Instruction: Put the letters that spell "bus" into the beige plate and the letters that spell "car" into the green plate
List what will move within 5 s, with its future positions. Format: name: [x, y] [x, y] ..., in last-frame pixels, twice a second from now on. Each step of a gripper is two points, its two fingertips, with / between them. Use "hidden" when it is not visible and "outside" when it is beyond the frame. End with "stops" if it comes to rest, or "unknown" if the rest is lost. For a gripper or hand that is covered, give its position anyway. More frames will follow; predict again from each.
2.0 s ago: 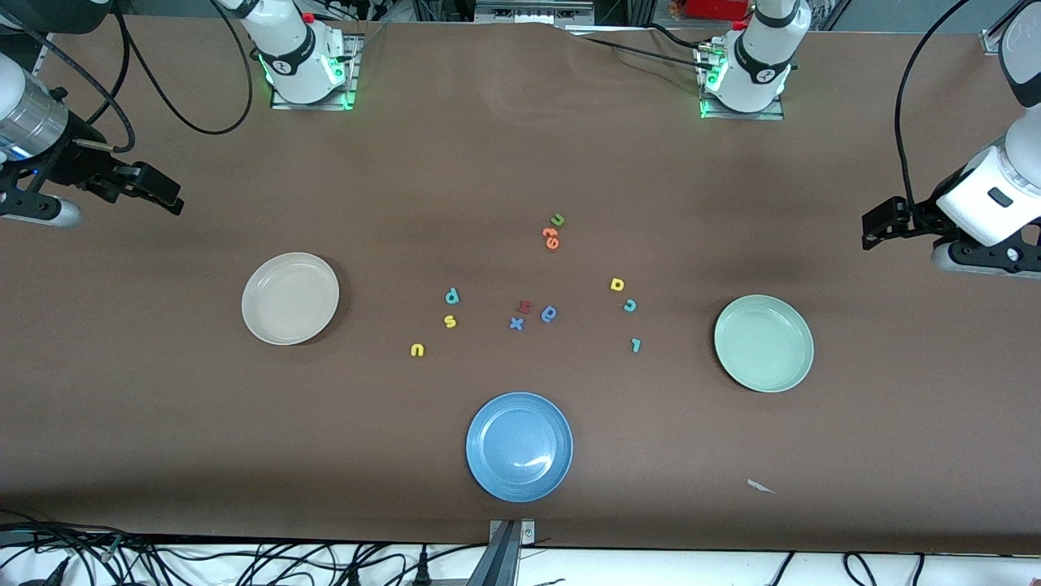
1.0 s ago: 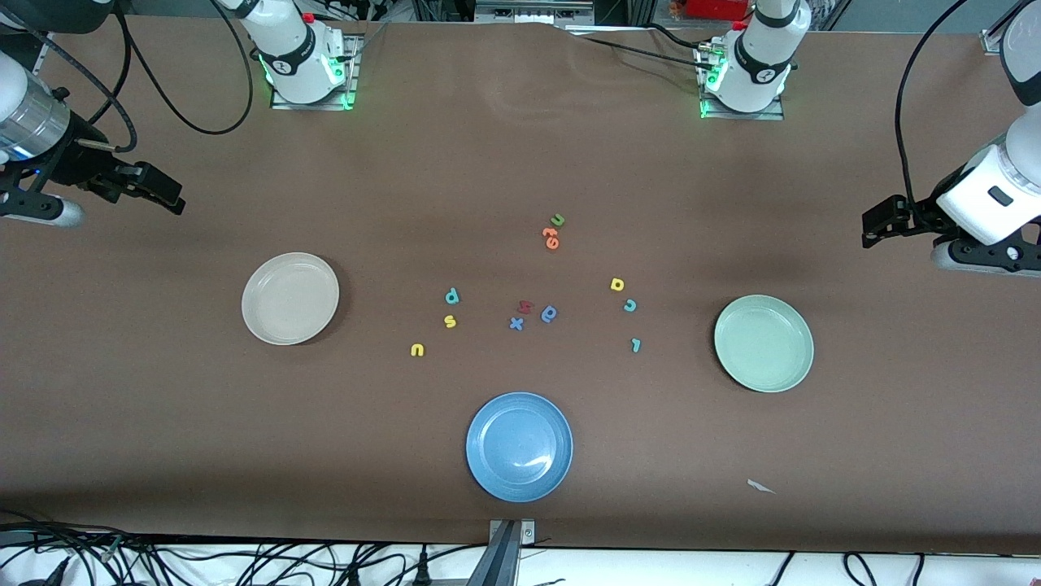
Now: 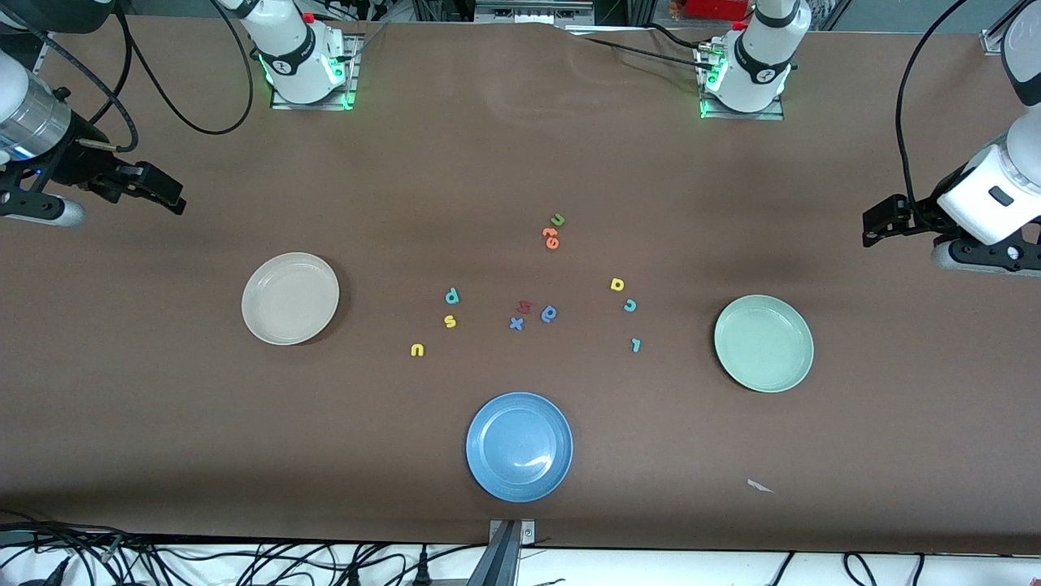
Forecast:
robot's left gripper: [867, 240]/[932, 246] [867, 240]/[932, 246] [867, 240]/[932, 246] [867, 240]/[932, 246] [867, 240]/[932, 246] [867, 240]/[932, 246] [867, 240]/[932, 246] [855, 243]/[919, 249] [730, 284]/[782, 285] [642, 291]/[686, 287] [611, 303]/[651, 295]
robot's right gripper: [122, 199]/[180, 209] [122, 199]/[180, 209] [122, 199]/[180, 209] [122, 199]/[180, 209] [122, 199]/[180, 209] [123, 199]/[181, 209] [123, 199]/[181, 209] [123, 199]/[181, 209] [155, 206]/[214, 213] [229, 257]/[282, 259] [335, 316]/[377, 324]

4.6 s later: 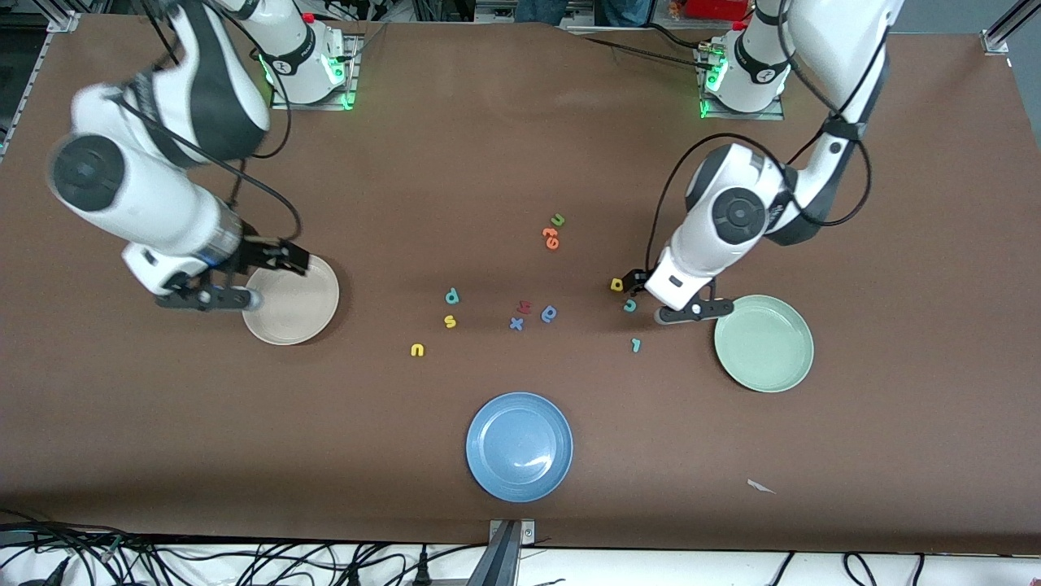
teal letter c: [629, 304] hidden hidden hidden hidden hidden hidden hidden hidden [774, 327] [774, 327]
robot's left gripper: [635, 291]/[678, 286] [610, 304]/[650, 296] [614, 305]/[641, 300] [620, 305]/[635, 302] [625, 307]/[637, 304] [677, 316]/[691, 316] [756, 329]/[776, 337] [706, 333]/[749, 339] [634, 314]/[674, 313] [603, 288]/[641, 286] [604, 283]/[632, 282]
robot's right gripper: [245, 268]/[298, 269] [347, 320]/[384, 327] [392, 335]/[412, 338] [399, 350]/[420, 353] [402, 351]/[424, 352] [406, 355]/[417, 355] [358, 354]/[370, 355] [290, 311]/[302, 311] [276, 295]/[308, 296] [336, 310]/[378, 313] [415, 315]/[455, 317]

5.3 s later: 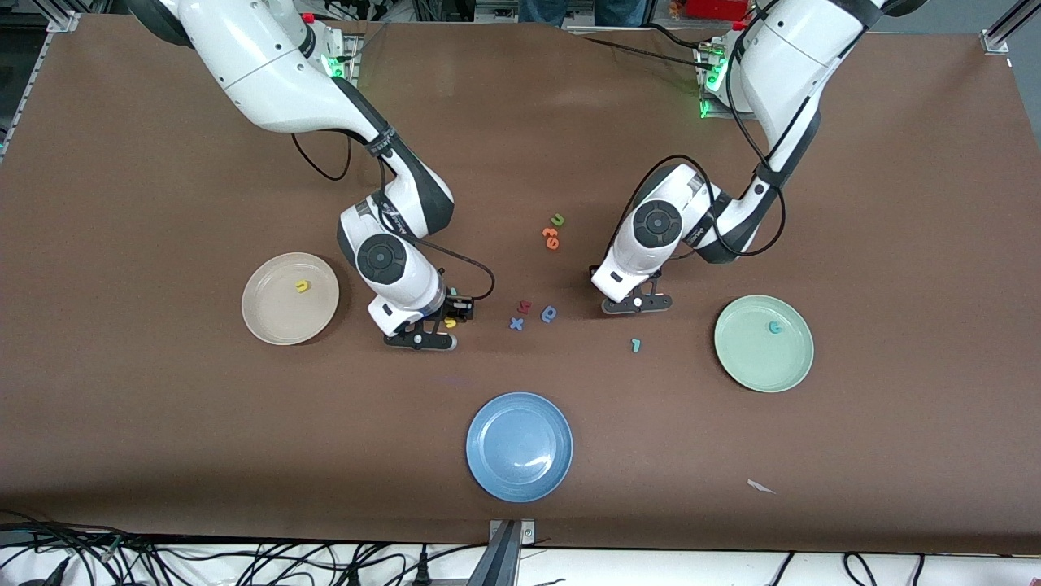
yellow letter s: [449, 321] [449, 321] hidden hidden hidden hidden [278, 296] stops
robot's left gripper: [605, 283]/[628, 281] [610, 284]/[623, 283] [646, 296]/[660, 296] [741, 324]/[756, 328] [727, 328]/[767, 337] [649, 344]/[693, 344] [628, 351]/[664, 347] [627, 351]/[651, 348] [621, 348]/[639, 345] [626, 347]/[632, 346] [652, 351]/[657, 351]
robot's right gripper: [435, 316]/[463, 318] [441, 321]/[460, 322] [441, 326]/[452, 326] [352, 325]/[365, 326] [272, 301]/[284, 301] [259, 303]/[289, 303] [333, 295]/[376, 304] [428, 291]/[464, 298] [431, 296]/[462, 301] [435, 297]/[461, 301] [442, 301]/[455, 303]

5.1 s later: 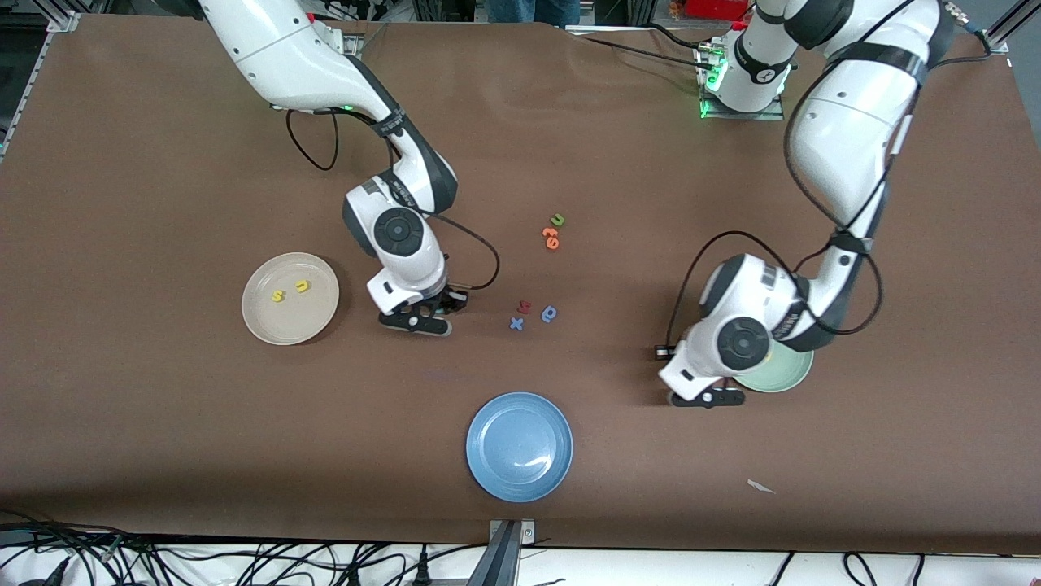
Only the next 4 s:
robot's left gripper: [675, 352]/[680, 352] [741, 350]/[748, 351] [755, 353]/[786, 361] [803, 345]/[854, 351] [834, 311]/[890, 319] [868, 246]/[933, 255] [879, 221]/[946, 229] [879, 221]/[946, 229] [878, 212]/[945, 220]
robot's right gripper: [432, 308]/[445, 310] [328, 312]/[343, 313] [287, 305]/[303, 305] [263, 310]/[311, 309] [236, 288]/[291, 288] [158, 260]/[219, 263] [104, 203]/[167, 208] [105, 202]/[168, 208] [113, 203]/[176, 206]

